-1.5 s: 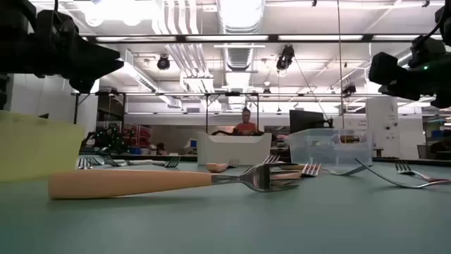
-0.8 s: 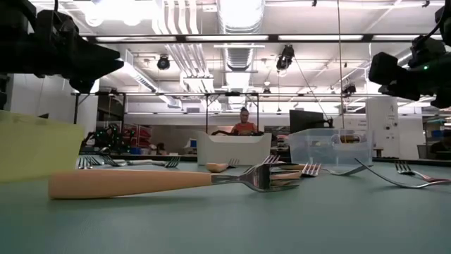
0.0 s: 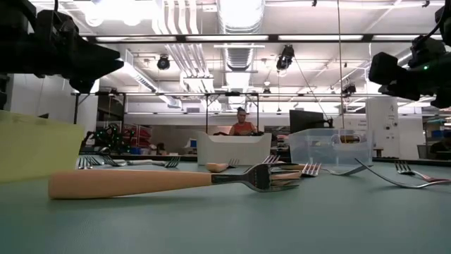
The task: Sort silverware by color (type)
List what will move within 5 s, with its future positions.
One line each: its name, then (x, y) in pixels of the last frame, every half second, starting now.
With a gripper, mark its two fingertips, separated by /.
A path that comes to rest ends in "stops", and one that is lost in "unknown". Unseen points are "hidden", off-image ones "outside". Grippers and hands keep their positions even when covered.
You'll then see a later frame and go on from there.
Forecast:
robot's left gripper: (123, 64)/(120, 57) (123, 59)/(120, 51) (117, 33)/(116, 24) (126, 24)/(125, 15) (149, 26)/(148, 27) (140, 16)/(142, 18) (140, 15)/(142, 17) (143, 15)/(145, 17) (145, 15)/(147, 17) (149, 18)/(151, 20) (150, 19)/(152, 21)
robot's right gripper: (377, 95)/(379, 96) (376, 95)/(378, 96) (340, 81)/(342, 82) (337, 96)/(339, 96) (324, 116)/(326, 116) (367, 118)/(369, 117) (360, 122)/(362, 121) (337, 128)/(339, 127) (344, 125)/(345, 125) (383, 119)/(382, 120) (425, 114)/(423, 114)

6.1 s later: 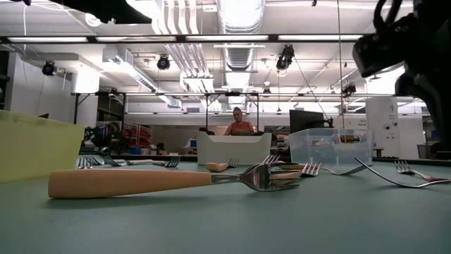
silver metal fork: (425, 183) (425, 183) (425, 183) (425, 183) (425, 184) (355, 144) (268, 93) (201, 53) (144, 21) (27, 24) (14, 40)
robot's left gripper: (149, 22)/(151, 22) (151, 24)/(153, 24) (151, 25)/(153, 25) (152, 25)/(154, 25) (152, 25)/(154, 25) (151, 26)/(154, 25) (153, 22)/(155, 17) outside outside outside outside
robot's right gripper: outside outside (442, 155)/(443, 156) outside outside/(450, 193) (430, 152)/(430, 152) (250, 79)/(250, 79) (197, 45)/(197, 45) (135, 7)/(135, 8) outside (22, 40)/(22, 41)

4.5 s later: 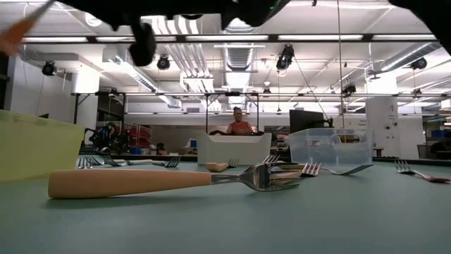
silver metal fork: (27, 24) (14, 40) (17, 55) (20, 70) (19, 78) (16, 76) (17, 77) hidden hidden hidden hidden
robot's left gripper: outside outside outside outside outside outside outside outside outside (81, 40)/(88, 24) (47, 56)/(54, 51)
robot's right gripper: outside (22, 40)/(22, 41) (44, 66)/(44, 67) (46, 75)/(46, 76) (40, 75)/(40, 75) (36, 72)/(37, 73) (38, 69)/(45, 77) (28, 59)/(48, 79) (174, 45)/(182, 45) (248, 22)/(249, 22) (252, 35)/(252, 35)

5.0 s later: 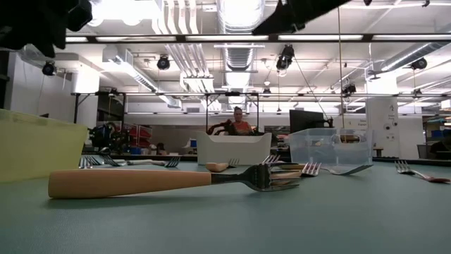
robot's left gripper: (47, 56)/(54, 51) outside outside outside outside outside outside outside (63, 70)/(63, 70) (155, 46)/(155, 46) (177, 70)/(177, 70)
robot's right gripper: (252, 35)/(252, 35) (255, 53)/(255, 53) (258, 61)/(258, 61) (259, 62)/(259, 62) (260, 64)/(260, 64) (260, 64)/(260, 64) (259, 63)/(259, 63) (259, 63)/(259, 63) (259, 63)/(259, 63) (263, 70)/(263, 70) (276, 87)/(276, 88)

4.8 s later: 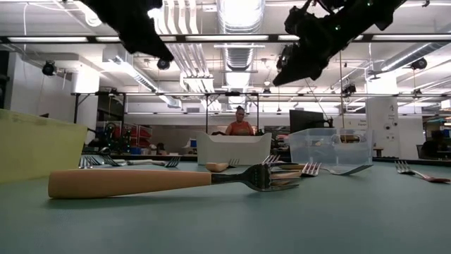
fork with wooden handle: (222, 166) (222, 166) (222, 166) (222, 166) (222, 166) (222, 166) (222, 166) (222, 166) (222, 166) (230, 166) (232, 164)
robot's left gripper: (172, 63)/(172, 63) (186, 54)/(186, 54) (182, 47)/(182, 47) (165, 37)/(165, 37) (161, 39)/(161, 39) (155, 34)/(155, 34) (151, 30)/(151, 30) stops
robot's right gripper: (274, 86)/(274, 86) (267, 73)/(267, 73) (256, 62)/(256, 63) (244, 83)/(244, 83) (221, 112)/(221, 112) (230, 150)/(230, 150) (222, 152)/(233, 151) (220, 164)/(235, 162) (220, 166)/(232, 164) (223, 167)/(225, 167) (223, 169)/(224, 169)

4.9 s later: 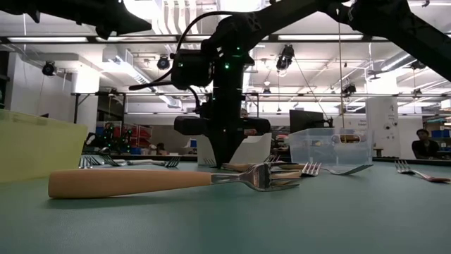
fork with wooden handle: (232, 167) (230, 155) (226, 150) (217, 138) (238, 108) (265, 81) (298, 70) (313, 83) (326, 105) (332, 115) (330, 120)
robot's left gripper: (151, 27)/(151, 27) (151, 27)/(151, 27) (151, 27)/(151, 27) (151, 27)/(151, 27) (148, 17)/(148, 17) (148, 17)/(148, 17) (148, 17)/(148, 17) (148, 18)/(148, 18) (152, 29)/(152, 29) stops
robot's right gripper: (223, 170)/(224, 170) (217, 153)/(218, 153) (213, 147)/(214, 147) (203, 134)/(204, 134) (216, 112)/(217, 112) (254, 80)/(255, 81) (289, 74)/(290, 74) (301, 88)/(302, 88) (313, 118)/(314, 118) (325, 117)/(326, 117) (319, 125)/(320, 125)

